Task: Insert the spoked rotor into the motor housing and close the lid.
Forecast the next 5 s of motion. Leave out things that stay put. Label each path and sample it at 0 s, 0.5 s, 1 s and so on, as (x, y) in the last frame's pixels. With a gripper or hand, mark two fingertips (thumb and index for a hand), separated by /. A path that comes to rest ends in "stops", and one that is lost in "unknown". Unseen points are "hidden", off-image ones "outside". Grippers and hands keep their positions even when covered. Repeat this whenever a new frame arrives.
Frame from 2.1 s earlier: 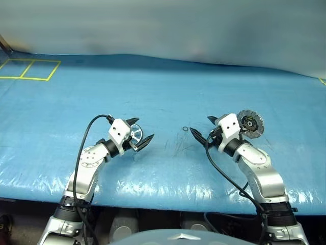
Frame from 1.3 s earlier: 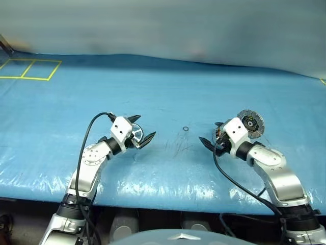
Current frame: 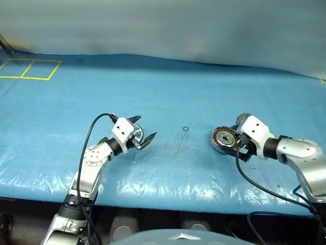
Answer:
round motor housing with copper coils: (224, 140) (224, 140) (224, 140) (221, 140) (199, 145) (173, 152) (168, 152) stops
round grey motor lid: (249, 126) (249, 126) (249, 126) (245, 128) (219, 130) (186, 130) (175, 128) (177, 131) (176, 129) (174, 128) (174, 128)
left gripper: (141, 116)/(157, 132) (141, 116)/(157, 132) (140, 116)/(156, 132) (139, 117)/(155, 132) (136, 117)/(152, 132) (133, 117)/(148, 132) (131, 119)/(147, 133) stops
right gripper: (228, 128)/(218, 146) (226, 135)/(213, 152) (225, 138)/(214, 155) (222, 139)/(215, 152) (200, 145)/(197, 159) (176, 151)/(176, 167) (182, 145)/(182, 163) (201, 136)/(193, 150) (192, 133)/(182, 141) (186, 128)/(181, 135) (186, 129)/(182, 135)
human hand: outside outside (298, 218)/(301, 224) (288, 158)/(293, 164) (287, 164)/(294, 170) (284, 169)/(294, 175) (284, 168)/(294, 174) (285, 168)/(294, 174) (258, 159)/(265, 162) (193, 125)/(186, 119) (221, 144)/(217, 138)

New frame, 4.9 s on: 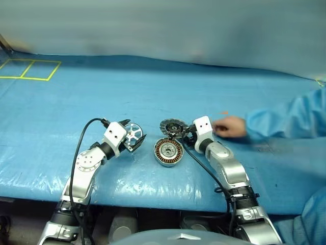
small dark ring washer: hidden hidden hidden hidden hidden (182, 149) (169, 150) (167, 151) (168, 150) (169, 151) hidden
left gripper: (130, 120)/(146, 135) (133, 120)/(149, 135) (137, 120)/(152, 135) (139, 121)/(153, 137) (138, 121)/(153, 137) (138, 122)/(153, 138) (137, 124)/(152, 140) stops
right gripper: (185, 129)/(181, 135) (203, 135)/(200, 139) (225, 142)/(222, 144) (222, 155)/(220, 156) (218, 155)/(216, 157) (185, 146)/(182, 150) (170, 148)/(168, 152) (169, 149)/(167, 153) (169, 147)/(167, 152) (171, 143)/(161, 156) (168, 145)/(162, 151)
human hand: (216, 133)/(212, 127) (250, 170)/(247, 164) (285, 203)/(284, 195) outside outside outside outside outside outside outside outside

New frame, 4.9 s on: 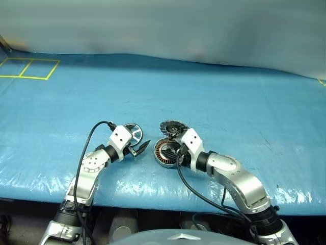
right gripper: (168, 144)/(161, 151) (168, 145)/(167, 149) (170, 149)/(169, 151) (170, 149)/(169, 151) (171, 148)/(170, 150) (173, 147)/(171, 150) (173, 147)/(171, 150) (169, 146)/(168, 149) (173, 142)/(171, 144) (170, 147)/(168, 150) (169, 151)/(167, 153)

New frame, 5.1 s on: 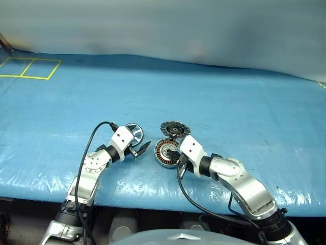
left gripper: (137, 126)/(151, 141) (137, 126)/(151, 141) (137, 126)/(151, 141) (129, 119)/(143, 137) (130, 120)/(140, 139) (130, 121)/(136, 141) (132, 121)/(135, 141) (132, 122)/(135, 142) (129, 125)/(132, 142) (129, 123)/(132, 140) (128, 122)/(132, 139)
right gripper: (169, 151)/(167, 154) (167, 145)/(166, 149) (167, 148)/(166, 150) (166, 146)/(165, 149) (166, 146)/(164, 149) (165, 146)/(164, 149) (165, 146)/(164, 149) (166, 146)/(165, 149) (179, 146)/(178, 149) (179, 145)/(177, 148) (177, 145)/(176, 147)

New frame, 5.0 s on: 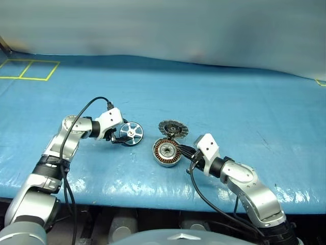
silver spoked rotor: (131, 134) (130, 134) (130, 133) (129, 131) (124, 126) (136, 131) (149, 137) (157, 140) (161, 140) (165, 141) (166, 146)
left gripper: (128, 122)/(132, 139) (125, 125)/(128, 140) (125, 125)/(127, 136) (125, 128)/(127, 134) (122, 123)/(122, 129) (134, 127)/(134, 132) (148, 131)/(148, 137) (156, 133)/(156, 139) (160, 134)/(159, 139) (163, 134)/(162, 140) (165, 132)/(163, 141)
right gripper: (177, 145)/(176, 147) (178, 145)/(177, 147) (179, 145)/(178, 148) (181, 145)/(179, 148) (184, 148)/(183, 150) (185, 151)/(184, 153) (186, 156)/(185, 157) (186, 158)/(185, 159) stops

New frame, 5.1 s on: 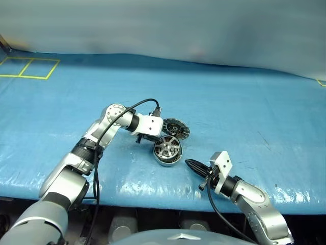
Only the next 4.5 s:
round grey motor lid: (175, 129) (175, 129) (175, 129) (175, 129) (175, 129) (175, 129) (173, 132) (168, 147) (168, 150) (168, 150)
left gripper: (165, 131)/(163, 141) (164, 127)/(162, 138) (151, 135)/(152, 145) (148, 138)/(151, 148) (149, 139)/(152, 148) (147, 139)/(151, 148) (144, 138)/(148, 147) (139, 139)/(144, 147) (141, 139)/(145, 147) (142, 139)/(146, 147)
right gripper: (186, 159)/(185, 161) (186, 157)/(185, 158) (178, 142)/(177, 145) (172, 145)/(171, 148) (170, 144)/(169, 146) (179, 129)/(178, 131) (184, 118)/(182, 120) (167, 140)/(166, 142) (166, 142)/(163, 147) (171, 137)/(160, 154)

